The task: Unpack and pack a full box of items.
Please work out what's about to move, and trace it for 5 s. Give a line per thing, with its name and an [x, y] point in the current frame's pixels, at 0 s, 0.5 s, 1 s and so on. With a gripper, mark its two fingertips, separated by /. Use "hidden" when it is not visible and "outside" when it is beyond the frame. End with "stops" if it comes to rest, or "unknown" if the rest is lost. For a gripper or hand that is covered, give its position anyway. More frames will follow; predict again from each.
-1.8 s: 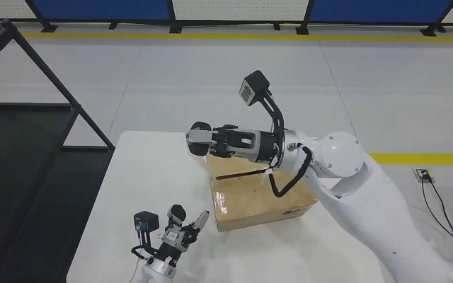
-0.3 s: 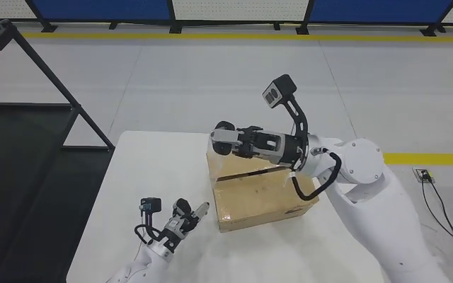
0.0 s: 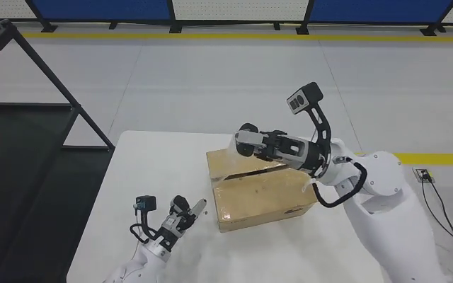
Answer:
clear tape strip: [226, 166] [243, 161] [252, 161] [256, 165] [257, 163] [258, 163] [260, 168] [261, 166] [259, 162] stops
robot's left gripper: [181, 199]/[205, 201] [185, 198]/[210, 200] [187, 197]/[212, 200] [176, 179]/[202, 172] [189, 179]/[217, 175] [192, 181]/[220, 177] [193, 181]/[221, 177] [193, 180]/[222, 176] [188, 180]/[215, 175] [192, 183]/[218, 179] [196, 183]/[222, 179]
robot's right gripper: [235, 134]/[235, 134] [270, 130]/[269, 131] [292, 133]/[292, 133] [298, 141]/[298, 141] [301, 137]/[301, 137] [303, 135]/[303, 135] [310, 144]/[309, 144] [310, 136]/[310, 136] [299, 128]/[298, 128] [301, 127]/[301, 127] [306, 125]/[306, 125]

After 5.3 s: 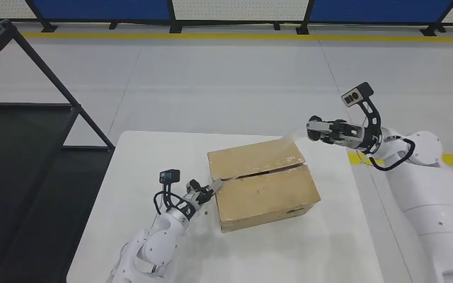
clear tape strip: [260, 159] [262, 164] [264, 169] [267, 173] stops
robot's left gripper: [196, 184]/[222, 180] [197, 184]/[224, 180] [198, 185]/[225, 180] [198, 185]/[226, 181] [200, 185]/[227, 182] [200, 186]/[227, 182] [200, 187]/[228, 183] [200, 184]/[228, 181] [180, 185]/[202, 180] [171, 200]/[185, 196] [182, 204]/[198, 201]
robot's right gripper: [306, 124]/[305, 124] [312, 134]/[312, 134] [315, 146]/[315, 146] [319, 153]/[319, 153] [320, 158]/[320, 158] [315, 160]/[315, 160] [316, 155]/[316, 164] [342, 127]/[330, 153] [351, 111]/[335, 134] [311, 133]/[309, 141] [297, 158]/[297, 159]

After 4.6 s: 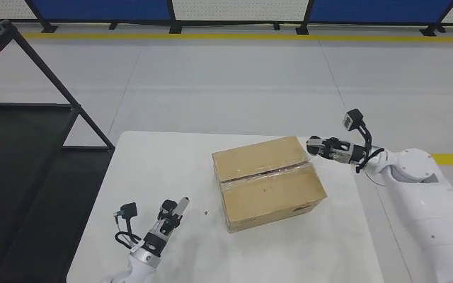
brown cardboard box: [268, 183] [268, 183] [268, 183] [266, 184] [262, 185] [256, 187] stops
clear tape strip: [268, 175] [268, 175] [268, 175] [266, 176] [261, 178] [255, 180] stops
robot's left gripper: [172, 203]/[187, 199] [182, 203]/[199, 201] [179, 203]/[196, 201] [175, 204]/[190, 201] [172, 205]/[186, 202] [170, 207]/[183, 203] [168, 208]/[180, 204] [163, 210]/[175, 205] [164, 208]/[176, 203] [169, 206]/[182, 200] [170, 203]/[184, 198]
robot's right gripper: [306, 139]/[306, 141] [296, 159]/[296, 159] [285, 162]/[285, 162] [266, 168]/[266, 168] [249, 176]/[249, 176] [232, 179]/[232, 179] [223, 183]/[223, 183] [208, 190]/[208, 190] [218, 182]/[219, 182] [246, 176]/[246, 176] [268, 168]/[268, 168]

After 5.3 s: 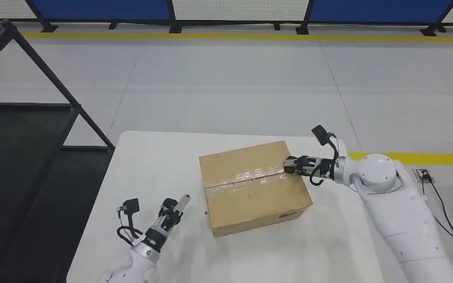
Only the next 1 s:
robot's right gripper: [283, 162]/[283, 162] [298, 160]/[298, 160] [295, 164]/[295, 164]

